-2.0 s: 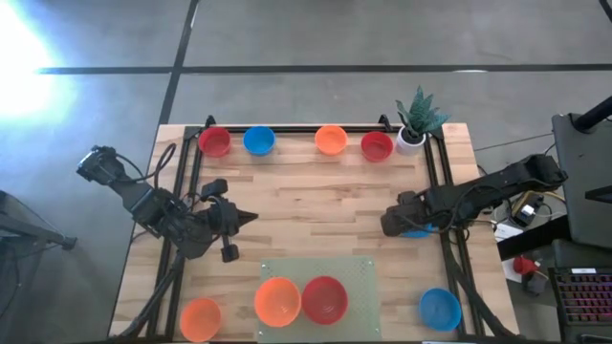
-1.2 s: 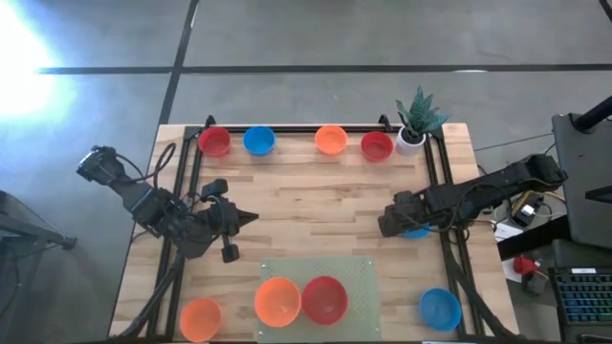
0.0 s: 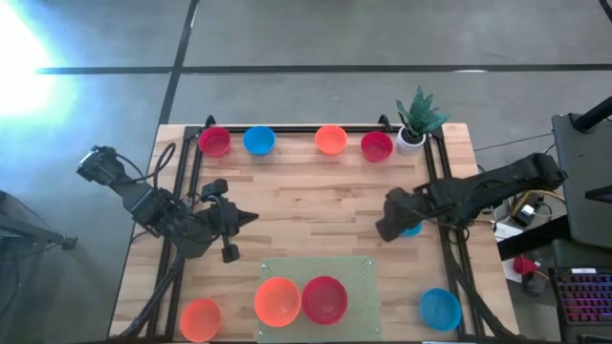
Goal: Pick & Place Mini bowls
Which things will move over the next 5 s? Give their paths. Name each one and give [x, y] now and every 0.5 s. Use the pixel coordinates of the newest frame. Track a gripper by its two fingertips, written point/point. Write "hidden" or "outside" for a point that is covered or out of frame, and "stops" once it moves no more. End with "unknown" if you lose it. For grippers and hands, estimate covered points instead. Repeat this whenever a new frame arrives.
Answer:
blue bowl: [404, 218] [394, 226] [374, 247] [371, 290] [370, 293] stops
robot's right gripper: [391, 227]/[391, 227] [385, 236]/[385, 236] [373, 269]/[373, 269] [377, 313]/[377, 313] [374, 319]/[374, 319] [373, 320]/[373, 320] [372, 324]/[371, 318] [381, 314]/[380, 307] [402, 296]/[402, 291] [404, 296]/[403, 292] [396, 304]/[396, 300]

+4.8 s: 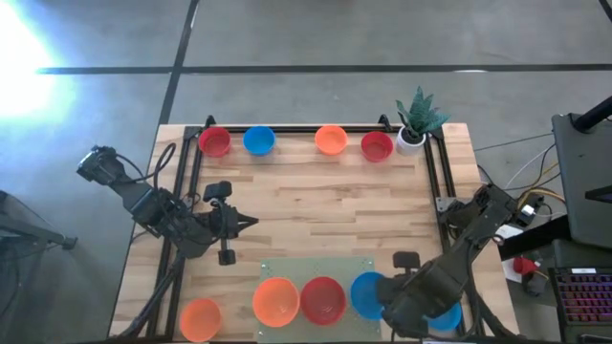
orange bowl: [201, 320] [201, 320] [201, 320] [201, 320] [201, 320] [201, 320] [201, 320] [200, 320] [202, 323] [213, 314] [225, 302]
robot's left gripper: [258, 221]/[258, 221] [258, 221]/[258, 221] [252, 239]/[252, 239] [231, 269]/[231, 269] [224, 289]/[222, 293] [218, 298]/[216, 303] [214, 301]/[211, 306] [212, 301]/[210, 304] [212, 309]/[212, 309] [202, 314]/[202, 314] [221, 286]/[221, 286]
robot's right gripper: [399, 301]/[399, 296] [393, 302]/[392, 297] [400, 294]/[400, 290] [393, 261]/[393, 256] [396, 252]/[396, 248] stops

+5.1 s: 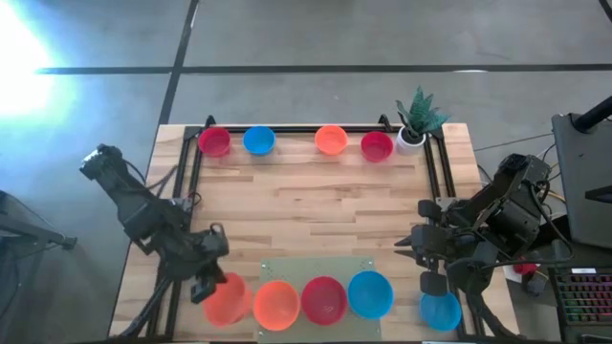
orange bowl: [228, 300] [258, 293] [271, 297] [270, 297] [271, 299] [273, 301] stops
robot's left gripper: [227, 281]/[227, 281] [255, 277]/[255, 277] [267, 280]/[267, 280] [265, 279]/[265, 279] [266, 281]/[266, 281] [267, 279]/[269, 284] [265, 281]/[267, 288] [267, 278]/[268, 283] [271, 272]/[272, 278] [273, 266]/[274, 273] [270, 271]/[271, 278]

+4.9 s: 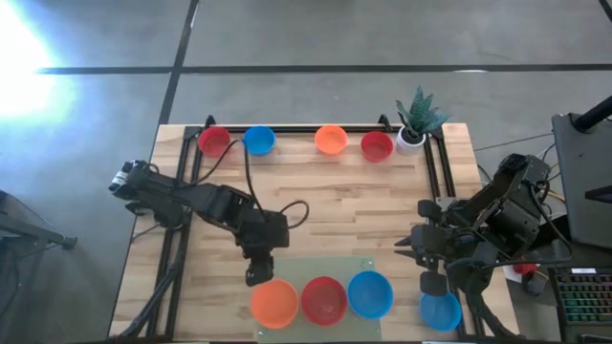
robot's left gripper: [272, 270]/[272, 276] [271, 271]/[271, 278] [277, 251]/[278, 258] [274, 213]/[276, 220] stops
robot's right gripper: [396, 251]/[396, 247] [396, 251]/[396, 247] [391, 241]/[392, 236] [398, 231]/[400, 228] [421, 260]/[423, 257] [432, 282]/[431, 278] [430, 296]/[429, 292] [432, 289]/[431, 286] [430, 291]/[429, 288] [429, 294]/[428, 290] [428, 300]/[427, 297]

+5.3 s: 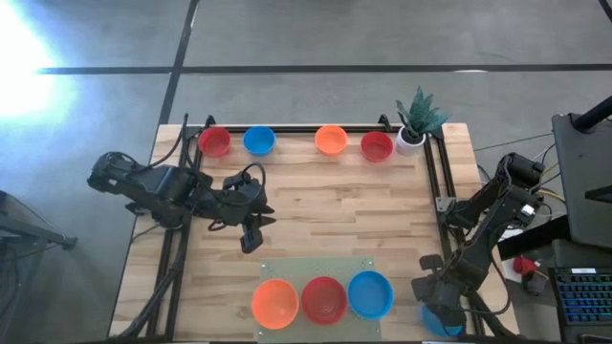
blue bowl: [442, 314] [442, 314] [442, 314] [439, 318] [434, 319] [422, 311] [410, 304] [400, 298] [390, 292] [382, 289] [378, 290]
robot's right gripper: [433, 302]/[432, 299] [434, 302]/[432, 298] [432, 302]/[431, 298] [431, 298]/[431, 297] [430, 308]/[430, 308] [429, 305]/[429, 305] [414, 284]/[414, 284] [396, 270]/[396, 270] [395, 273]/[395, 273] [393, 274]/[393, 274] [388, 278]/[388, 278]

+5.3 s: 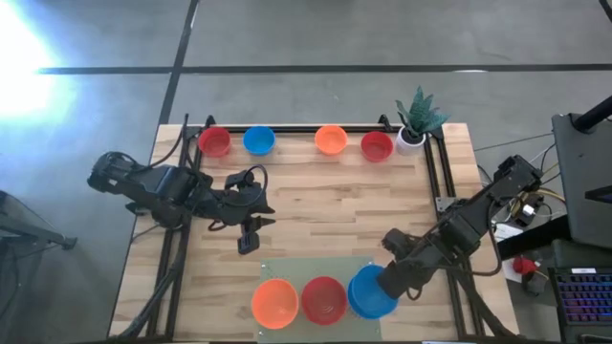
blue bowl: [375, 290] [373, 293] [371, 295] [368, 297] stops
robot's left gripper: [274, 212]/[275, 220] [274, 212]/[275, 220] [274, 212]/[275, 220] [274, 212]/[275, 220] [274, 212]/[275, 220] [274, 212]/[275, 220] [274, 212]/[275, 220] [274, 212]/[275, 220] [274, 212]/[275, 220] [275, 202]/[277, 210] [273, 176]/[277, 182]
robot's right gripper: [387, 278]/[387, 278] [388, 280]/[388, 280] [384, 281]/[388, 277] [379, 284]/[381, 281] [378, 285]/[380, 281] [373, 280]/[374, 277] [374, 280]/[375, 277] [372, 287]/[372, 283] [372, 285]/[373, 282] [362, 265]/[362, 261] [368, 220]/[369, 217]

